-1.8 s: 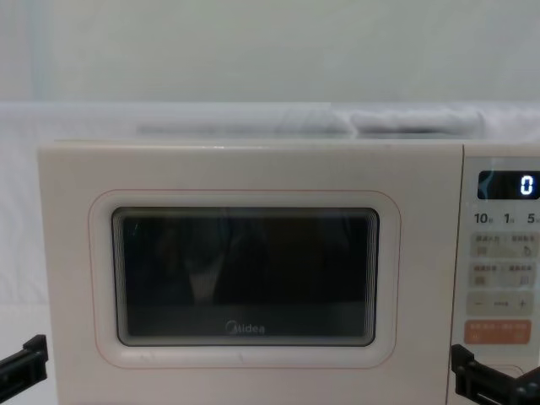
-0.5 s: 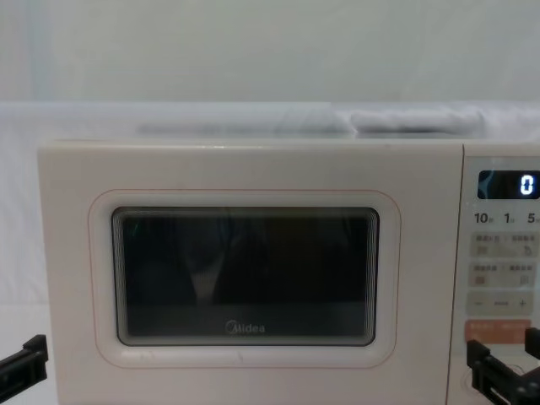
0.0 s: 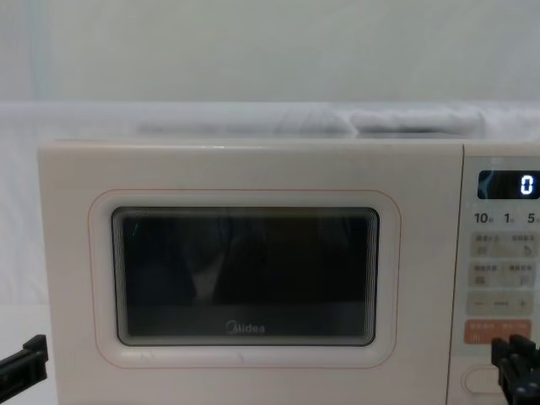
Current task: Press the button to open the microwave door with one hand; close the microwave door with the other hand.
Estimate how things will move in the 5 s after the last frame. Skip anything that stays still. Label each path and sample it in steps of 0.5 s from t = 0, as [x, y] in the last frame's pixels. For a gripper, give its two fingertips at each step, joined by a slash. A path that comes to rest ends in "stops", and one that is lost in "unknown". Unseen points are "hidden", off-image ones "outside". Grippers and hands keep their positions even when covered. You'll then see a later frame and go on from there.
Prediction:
right gripper: [497, 350]/[516, 346] [504, 350]/[512, 348] [504, 348]/[512, 347] [503, 369]/[512, 368] [505, 391]/[513, 389] [494, 396]/[502, 394] [482, 394]/[490, 392] [479, 382]/[487, 381] stops

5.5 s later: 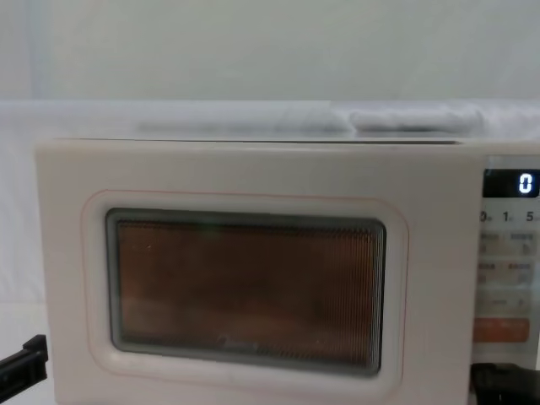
cream microwave door with window: [255, 286] [188, 300] [63, 293] [35, 293] stops

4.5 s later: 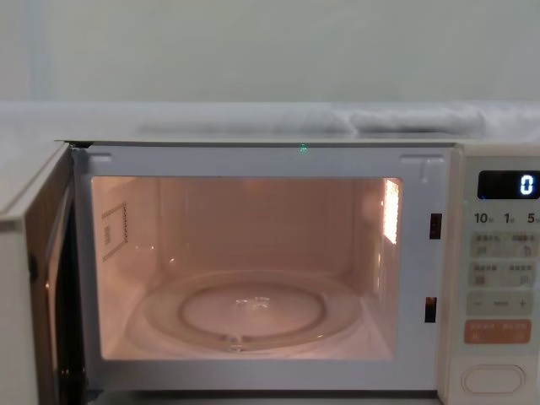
cream microwave door with window: [35, 294] [35, 294] [35, 294] [35, 294] [35, 294] [35, 294] [35, 294] [35, 294] [35, 294] [101, 298] [183, 303]

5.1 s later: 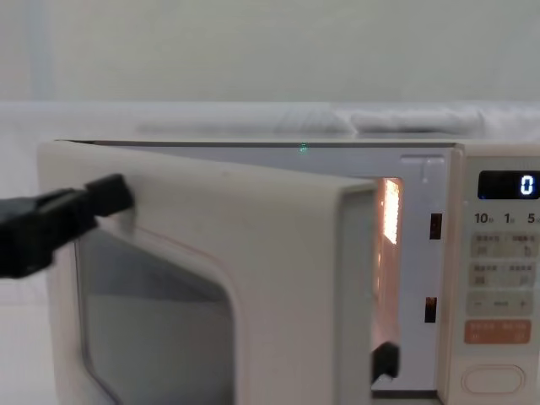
cream microwave door with window: [199, 304] [227, 300] [255, 295] [256, 288] [255, 281] [256, 279] [257, 278] [254, 277] stops
left gripper: [127, 193]/[121, 188] [203, 190]/[196, 186] [279, 187]/[272, 183] [296, 176]/[288, 173] [281, 167]/[273, 165] [286, 167]/[278, 165] [291, 167]/[283, 165] [294, 166]/[286, 165] [303, 160]/[294, 158] [302, 167]/[294, 164] [224, 204]/[215, 201]

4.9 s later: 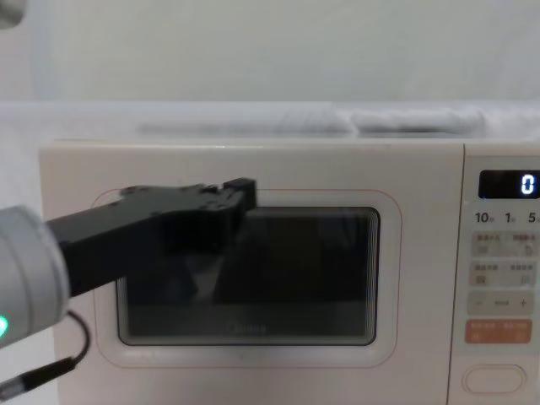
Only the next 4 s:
left gripper: [252, 194]/[244, 191] [110, 245]/[101, 241] outside outside outside outside outside outside outside

